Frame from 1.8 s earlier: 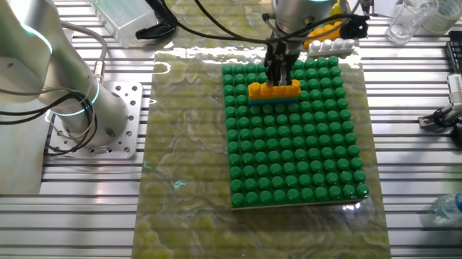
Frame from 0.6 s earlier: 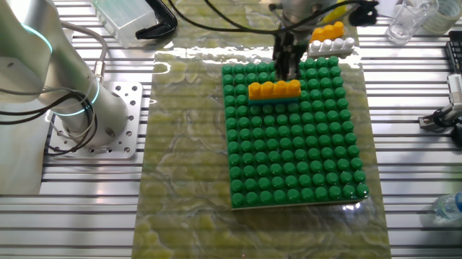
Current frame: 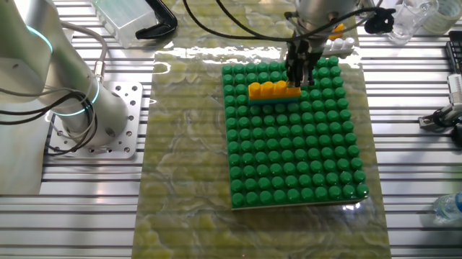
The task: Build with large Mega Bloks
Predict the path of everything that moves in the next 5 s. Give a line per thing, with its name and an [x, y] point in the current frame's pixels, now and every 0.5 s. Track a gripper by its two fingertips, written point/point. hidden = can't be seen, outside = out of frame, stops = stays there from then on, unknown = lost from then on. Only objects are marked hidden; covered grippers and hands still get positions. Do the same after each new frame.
gripper: [290, 85]/[290, 85] [292, 86]/[292, 86] [293, 85]/[293, 85] [292, 82]/[292, 82] [290, 70]/[290, 70] [281, 55]/[281, 55] [279, 48]/[279, 48] stops

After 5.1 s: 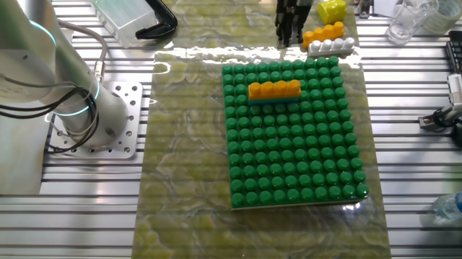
gripper: [280, 47]/[280, 47] [288, 47]/[288, 47] [291, 47]/[291, 47] [295, 45]/[295, 45] [302, 44]/[302, 44] [309, 45]/[310, 48] [314, 41]/[315, 47] [318, 40]/[319, 45] [324, 40]/[324, 45] [329, 39]/[329, 44] [329, 39]/[330, 47]

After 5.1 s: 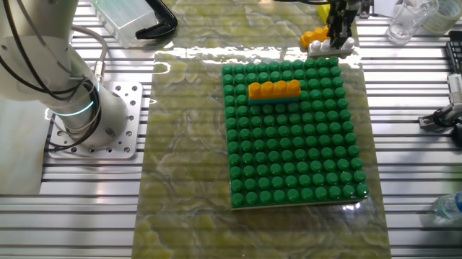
white four-stud block: [331, 48] [331, 48] [331, 48] [331, 48] [331, 48] [331, 48] [331, 48] [331, 47] [334, 44] [326, 41] [310, 50]
gripper: [329, 39]/[331, 49] [331, 41]/[333, 52] [331, 39]/[333, 50] [333, 42]/[334, 53] [331, 41]/[333, 52] [331, 43]/[333, 54] [330, 45]/[332, 54] [332, 45]/[333, 53] [334, 41]/[335, 49] [326, 37]/[327, 46] [307, 50]/[308, 59]

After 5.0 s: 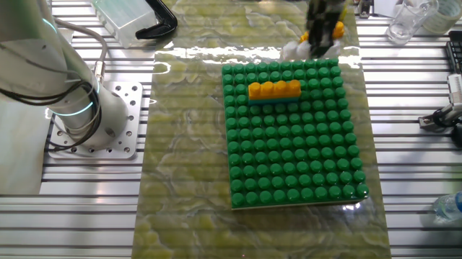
white four-stud block: [310, 50] [295, 61] [292, 65] [292, 64] [289, 67] [284, 70] [282, 78] [281, 80] [277, 81] stops
gripper: [307, 50]/[308, 59] [293, 60]/[295, 69] [291, 60]/[293, 69] [292, 60]/[292, 69] [290, 64]/[290, 74] [283, 67]/[285, 77] [279, 74]/[282, 84] [281, 75]/[282, 85] [278, 77]/[278, 87] stops

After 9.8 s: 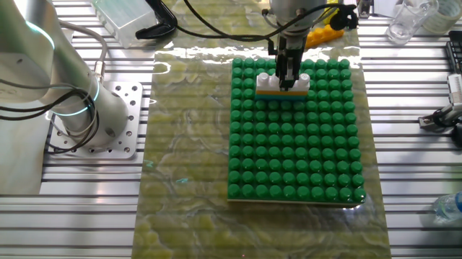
gripper: [283, 79]/[284, 88] [283, 79]/[284, 89] [282, 75]/[284, 92] [281, 65]/[286, 97] [277, 61]/[281, 89] [277, 76]/[278, 90] [277, 81]/[277, 81] [278, 81]/[278, 81] [275, 79]/[275, 79] [265, 68]/[265, 68] [273, 76]/[273, 76]

